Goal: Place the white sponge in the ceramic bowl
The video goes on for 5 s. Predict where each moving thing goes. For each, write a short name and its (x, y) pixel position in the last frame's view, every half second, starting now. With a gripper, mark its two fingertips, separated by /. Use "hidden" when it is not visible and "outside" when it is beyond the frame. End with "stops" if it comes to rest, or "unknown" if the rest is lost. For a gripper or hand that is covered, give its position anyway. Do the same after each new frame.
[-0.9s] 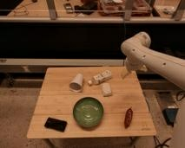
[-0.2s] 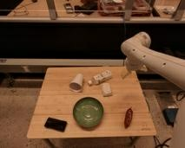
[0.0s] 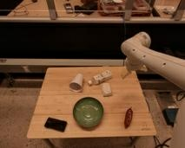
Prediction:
robot's right gripper: (142, 72)/(123, 79) (142, 72)/(123, 79) (142, 72)/(123, 79) (139, 71)/(120, 78) (126, 72)/(109, 78) (119, 78)/(103, 82) (116, 84)/(100, 87) (114, 86)/(98, 89) (111, 88)/(99, 91) (108, 89)/(100, 92) (109, 86)/(100, 89)

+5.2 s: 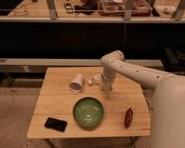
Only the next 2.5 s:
white sponge: (107, 85) (105, 94) (100, 100) (97, 105) (94, 110) (92, 113)
robot's right gripper: (109, 85)/(100, 89) (106, 92)/(98, 99) (100, 95)/(94, 102) (98, 99)/(93, 108) (95, 101)/(89, 117) (94, 103)/(88, 119)

